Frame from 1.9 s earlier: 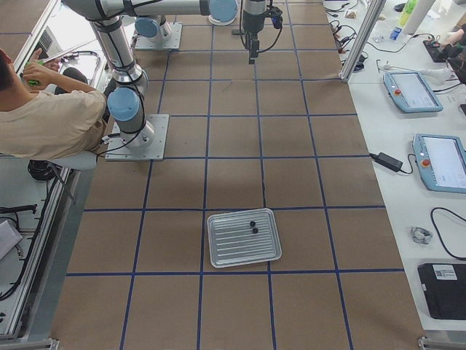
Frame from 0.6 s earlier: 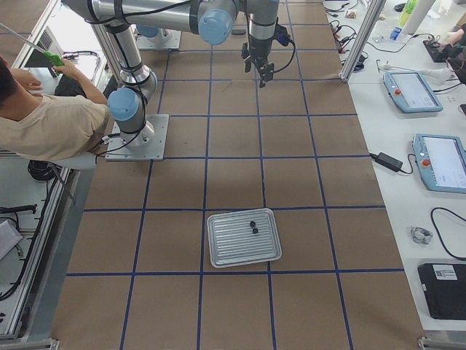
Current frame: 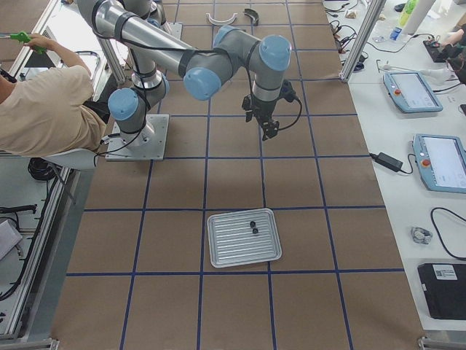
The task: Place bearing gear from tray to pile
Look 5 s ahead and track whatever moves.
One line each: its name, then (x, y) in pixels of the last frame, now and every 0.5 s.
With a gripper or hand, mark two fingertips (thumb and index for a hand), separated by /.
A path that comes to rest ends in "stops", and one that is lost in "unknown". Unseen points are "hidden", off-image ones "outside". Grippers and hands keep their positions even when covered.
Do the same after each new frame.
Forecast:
small black bearing gear: (255, 230) (255, 230) (255, 230) (255, 230) (255, 230) (255, 230) (255, 230) (255, 230) (255, 230) (255, 218) (267, 176)
hand of seated person on the left: (25, 44)/(28, 35) (29, 47)/(32, 38) (33, 50)/(35, 41) (37, 54)/(38, 44) (41, 57)/(41, 48) (45, 61)/(44, 51) (42, 52)/(39, 43) (32, 30)/(26, 23) (22, 7)/(13, 4) (17, 4)/(7, 4) (13, 4)/(4, 3)
robot's right gripper: (248, 132)/(263, 150) (246, 187)/(265, 203) (245, 218)/(267, 229) (253, 219)/(275, 225) (248, 222)/(271, 228) (248, 226)/(270, 232) (249, 228)/(266, 233) (252, 230)/(261, 232) (254, 230)/(259, 232) (254, 213)/(260, 216) (267, 174)/(272, 178)

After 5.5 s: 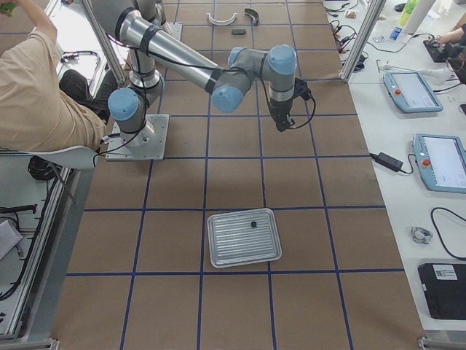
small black bearing gear: (281, 129) (268, 87) (258, 70) (250, 70) (242, 69) (242, 69) hidden hidden (242, 69) stops
hand of seated person on the left: (9, 4)/(1, 3) (11, 2)/(3, 1) (10, 4)/(3, 2) (7, 7)/(1, 5) (4, 11)/(0, 7) (3, 14)/(0, 9) outside outside outside outside outside
robot's left gripper: outside outside outside outside outside outside/(246, 9) (245, 36)/(245, 46) (243, 57)/(243, 67) (245, 63)/(245, 73) (244, 65)/(244, 73) (243, 67)/(243, 74)
robot's right gripper: (279, 122)/(282, 126) (268, 78)/(270, 82) (250, 60)/(250, 63) (243, 63)/(243, 67) (244, 60)/(245, 71) (261, 71)/(262, 84) (273, 95)/(272, 110) (268, 139)/(269, 158) (259, 183)/(262, 205) (252, 206)/(257, 226) (251, 215)/(255, 232)

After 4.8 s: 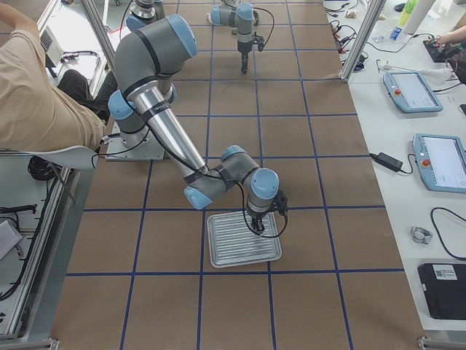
small black bearing gear: (242, 69) (242, 69) (246, 65) (250, 58) (254, 41) (250, 32) (246, 24) hidden hidden hidden hidden
small black bearing gear: (253, 224) (253, 224) (253, 224) (253, 224) (254, 223) (256, 220) (258, 204) (257, 139) (254, 89) (247, 78) (245, 74)
hand of seated person on the left: outside outside outside outside outside outside (23, 12)/(23, 5) (16, 12)/(16, 4) (10, 12)/(10, 3) outside outside
robot's left gripper: (244, 66)/(244, 74) (242, 68)/(242, 73) (244, 68)/(244, 71) (251, 55)/(251, 59) (254, 36)/(253, 39) (249, 24)/(249, 27) (241, 26)/(241, 28) (241, 26)/(241, 29) (244, 18)/(244, 27) (252, 13)/(252, 22) (253, 11)/(254, 21)
robot's right gripper: (251, 214)/(255, 231) (252, 217)/(255, 231) (252, 218)/(255, 230) (253, 220)/(255, 229) (253, 221)/(254, 228) (253, 221)/(254, 226) (263, 190)/(265, 196) (266, 128)/(267, 132) (253, 84)/(253, 88) (244, 70)/(242, 73) (247, 67)/(245, 74)

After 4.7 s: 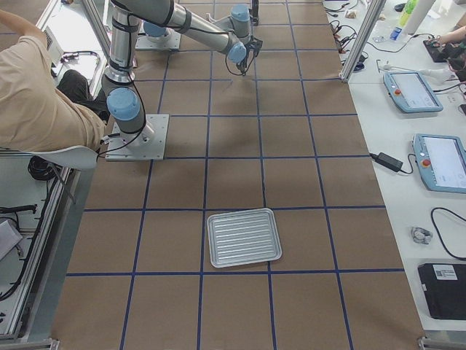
small black bearing gear: (245, 74) (245, 74) (245, 74) (245, 74) (245, 74) (245, 74) (245, 73) (248, 69) (250, 65) (252, 62) hidden
hand of seated person on the left: outside outside outside outside outside outside (9, 9)/(8, 1) (20, 12)/(19, 5) (30, 16)/(29, 9) (39, 19)/(38, 12) (38, 19)/(37, 12)
robot's left gripper: (253, 13)/(253, 23) (253, 7)/(254, 17) outside/(250, 3) outside/(247, 9) (249, 33)/(251, 44) (245, 59)/(247, 70) (244, 66)/(245, 77) (243, 70)/(244, 78) (244, 73)/(245, 76) (252, 55)/(252, 58) (252, 31)/(252, 34)
robot's right gripper: (243, 69)/(242, 73) (253, 66)/(250, 77) (262, 64)/(261, 78) (259, 43)/(262, 57) (252, 44)/(257, 57) (246, 50)/(250, 64) (244, 50)/(247, 64) stops

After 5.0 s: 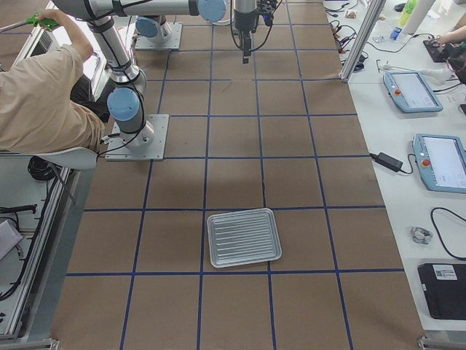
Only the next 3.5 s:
hand of seated person on the left: (38, 19)/(37, 12) (42, 17)/(41, 10) (46, 15)/(44, 9) (50, 13)/(48, 7) (36, 10)/(33, 3) outside outside outside
robot's left gripper: (252, 32)/(252, 35) (245, 23)/(245, 26) (237, 26)/(237, 29) (232, 29)/(232, 31) (233, 24)/(233, 31) (239, 14)/(239, 23) outside/(248, 7) outside/(248, 1)

